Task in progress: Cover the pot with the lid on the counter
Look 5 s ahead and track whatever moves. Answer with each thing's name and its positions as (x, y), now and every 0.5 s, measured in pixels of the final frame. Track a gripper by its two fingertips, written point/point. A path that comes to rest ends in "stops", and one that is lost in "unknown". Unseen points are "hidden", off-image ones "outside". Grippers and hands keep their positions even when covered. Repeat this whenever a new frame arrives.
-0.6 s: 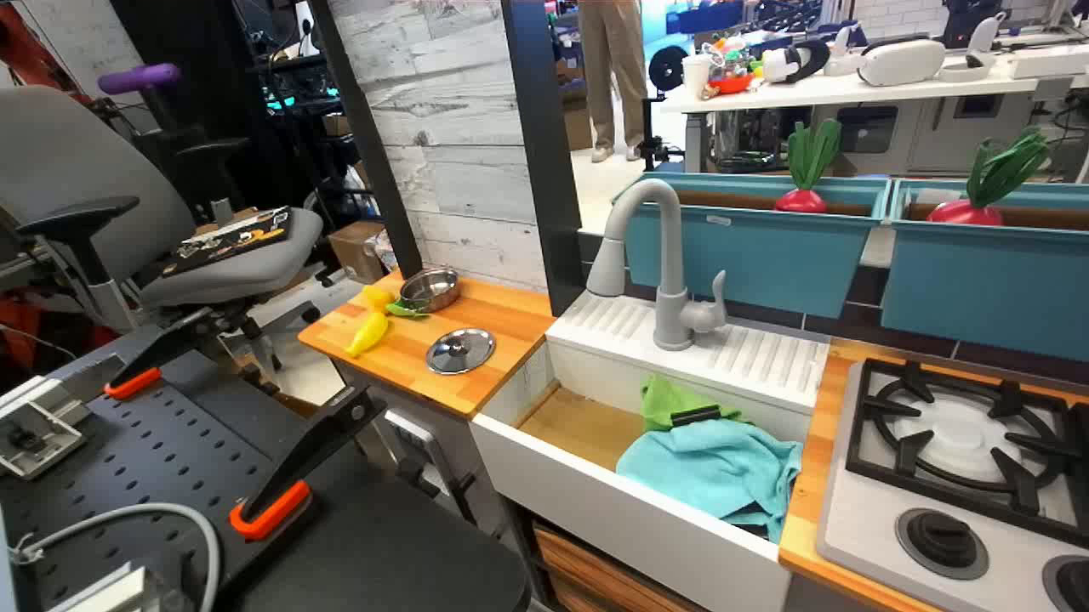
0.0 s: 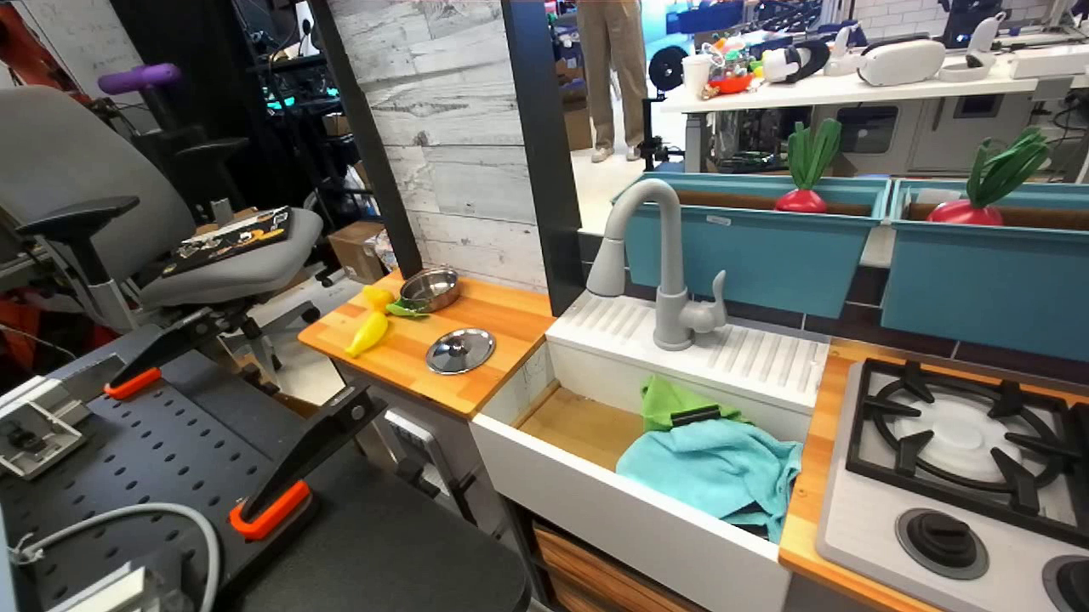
gripper: outside outside (270, 89)/(217, 78) (391, 210)/(344, 191) (453, 309)/(411, 282) (472, 358)/(432, 330) (479, 366)/(440, 340) (473, 358)/(434, 333) (466, 348)/(427, 324) (468, 341)/(428, 319) (471, 349)/(432, 330)

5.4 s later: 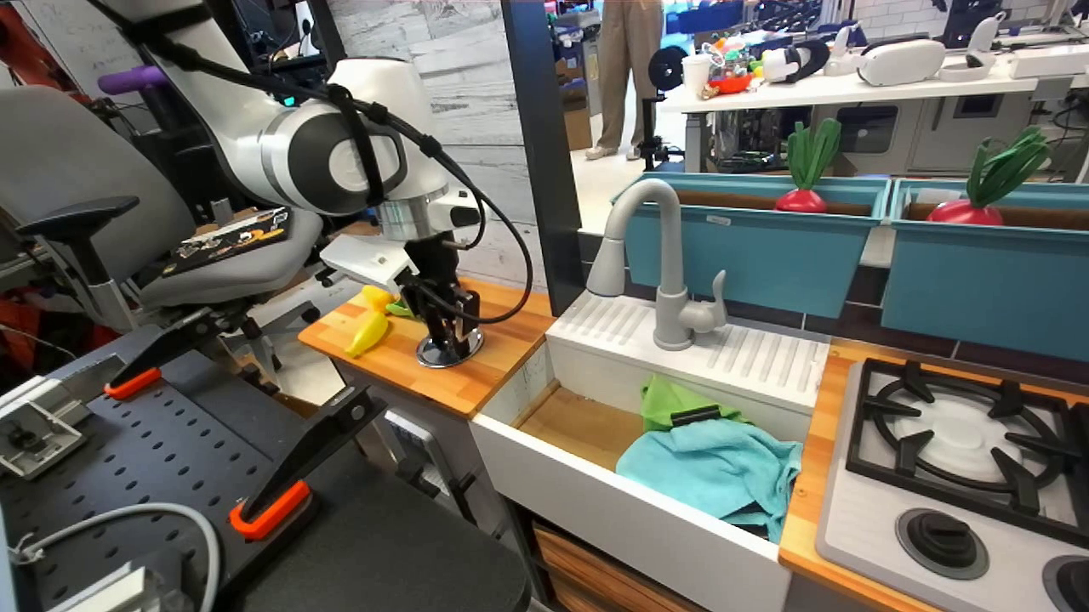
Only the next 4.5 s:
round metal lid: (449, 347) (457, 344) (438, 311) (418, 277) (418, 274) (424, 279) stops
gripper: (462, 352)/(439, 342) (458, 344)/(449, 341) (447, 304)/(439, 301) (419, 272)/(410, 269) (417, 269)/(408, 266) (428, 276)/(420, 273) (434, 282)/(426, 280) (440, 283)/(419, 277) (445, 281)/(406, 270) (400, 273)/(357, 263)

